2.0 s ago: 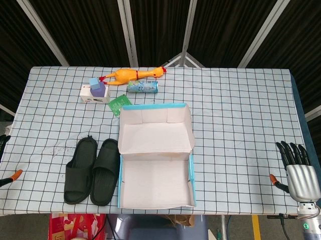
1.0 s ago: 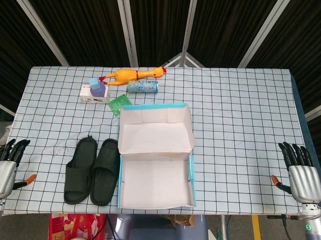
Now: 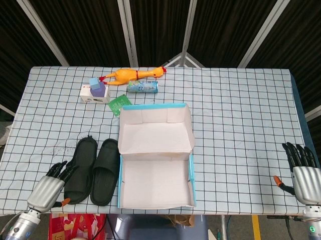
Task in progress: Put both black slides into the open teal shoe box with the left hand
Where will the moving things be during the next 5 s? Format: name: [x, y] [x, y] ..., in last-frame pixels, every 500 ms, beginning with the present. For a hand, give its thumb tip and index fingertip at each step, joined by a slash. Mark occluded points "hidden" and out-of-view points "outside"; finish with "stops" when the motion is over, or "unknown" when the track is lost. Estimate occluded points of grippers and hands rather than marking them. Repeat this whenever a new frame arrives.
black slide sandal: [80, 171] [80, 171] [80, 171] [80, 171] [80, 171] [80, 171] [80, 171] [80, 170] [74, 166] [60, 153] [47, 124]
left robot hand: [70, 199]/[78, 166] [66, 194]/[72, 161] [68, 195]/[76, 161] [69, 193]/[77, 161] [70, 193]/[79, 162] [70, 193]/[80, 162] [69, 192]/[78, 160] [68, 191]/[78, 161] [65, 188]/[70, 161] [51, 178]/[54, 153] [36, 152]/[43, 132]
right robot hand: [275, 176]/[283, 143] [273, 176]/[281, 143] [273, 176]/[280, 143] [272, 176]/[280, 143] [273, 176]/[280, 143] [273, 176]/[280, 143] [272, 176]/[280, 143] [272, 177]/[279, 143] [272, 177]/[280, 144] [272, 177]/[279, 144] [268, 178]/[275, 145]

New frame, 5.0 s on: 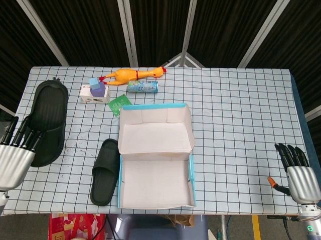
black slide sandal: [47, 124] [93, 121] [134, 137] [147, 152] [153, 155] [156, 157] [156, 157] [157, 156] [155, 157] [155, 158] [153, 159]
left robot hand: [36, 152]/[43, 132] [85, 146]/[99, 136] [108, 157]/[143, 145] [119, 162]/[157, 158] [125, 161]/[161, 164] [129, 161]/[164, 166] [130, 162]/[164, 166] [132, 160]/[165, 164] [130, 162]/[165, 165] [131, 164]/[165, 168] [131, 166]/[164, 167]
right robot hand: [268, 178]/[275, 145] [269, 177]/[276, 145] [270, 176]/[278, 144] [272, 177]/[280, 143] [272, 177]/[281, 143] stops

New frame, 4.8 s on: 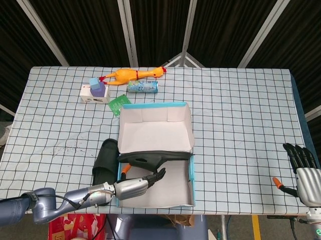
black slide sandal: [154, 160] [151, 159] [148, 159] [147, 160] [147, 160] [147, 160] [147, 160] [147, 160] [145, 161] [142, 163] [141, 163]
black slide sandal: [105, 172] [102, 171] [100, 170] [100, 170] [100, 170] [100, 170] [100, 170] [100, 170] [97, 170] [95, 170] [94, 170]
open teal shoe box: [156, 155] [152, 157] [149, 158] [149, 158] [149, 158] [149, 158] [149, 158] [149, 158] [146, 158] [143, 158] [142, 157]
left robot hand: [130, 165]/[165, 169] [133, 167]/[163, 166] [136, 169]/[162, 166] [137, 172]/[164, 171] [140, 176]/[168, 173] [139, 172]/[160, 161] [140, 169]/[154, 155] [140, 170]/[152, 157] [138, 170]/[150, 158] [135, 171]/[146, 159] [133, 171]/[144, 159]

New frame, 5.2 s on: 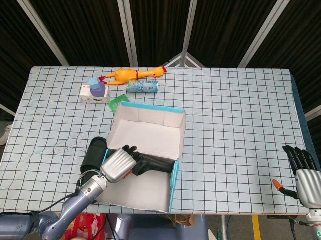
left robot hand: [132, 171]/[143, 158] [131, 172]/[142, 160] [131, 172]/[144, 160] [129, 173]/[146, 155] [103, 174]/[118, 146] [73, 178]/[83, 143] [76, 168]/[87, 136] [83, 166]/[95, 135] [87, 166]/[93, 138] [91, 166]/[99, 138] [92, 169]/[102, 141]

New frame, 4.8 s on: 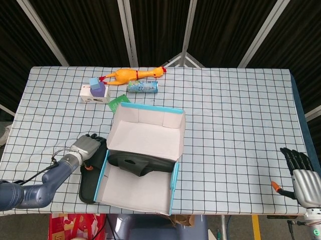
black slide sandal: [93, 170] [93, 172] [91, 172] [87, 167] [80, 149] [93, 135] [126, 150] [138, 170] [136, 180] [138, 183] [140, 183]
left robot hand: [92, 168]/[102, 140] [92, 170]/[102, 142] [90, 169]/[101, 142] [85, 165]/[95, 138] [80, 152]/[91, 125] [90, 145]/[116, 128] [111, 163]/[156, 163] [123, 183]/[167, 190] [124, 191]/[167, 194] [127, 193]/[168, 194] [129, 192]/[169, 193]
right robot hand: [272, 182]/[281, 149] [272, 182]/[281, 149] [272, 182]/[280, 149] [272, 182]/[280, 149] [272, 182]/[281, 149] [272, 183]/[282, 149] [274, 183]/[283, 149] [275, 183]/[285, 149] [275, 183]/[286, 149] stops

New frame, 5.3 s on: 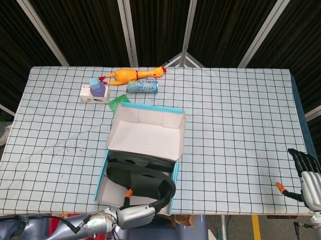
black slide sandal: [141, 164] [141, 164] [140, 163] [138, 163] [138, 164] [136, 164] [135, 164] [131, 164] [129, 154] [135, 148] [139, 145]
black slide sandal: [141, 181] [141, 182] [137, 184] [136, 184] [134, 185] [132, 185] [130, 186] [126, 186] [126, 176] [134, 169] [137, 167]
open teal shoe box: [142, 158] [142, 158] [141, 158] [140, 158] [140, 158] [138, 158] [137, 158] [132, 158] [130, 149] [136, 142] [139, 140]
left robot hand: [131, 190]/[170, 190] [131, 191]/[170, 192] [127, 193]/[165, 194] [127, 192]/[164, 193] [126, 194]/[163, 195] [123, 195]/[159, 196] [122, 196]/[157, 197] [118, 196]/[151, 196] [120, 185]/[154, 182] [128, 178]/[162, 174] [131, 175]/[166, 172]

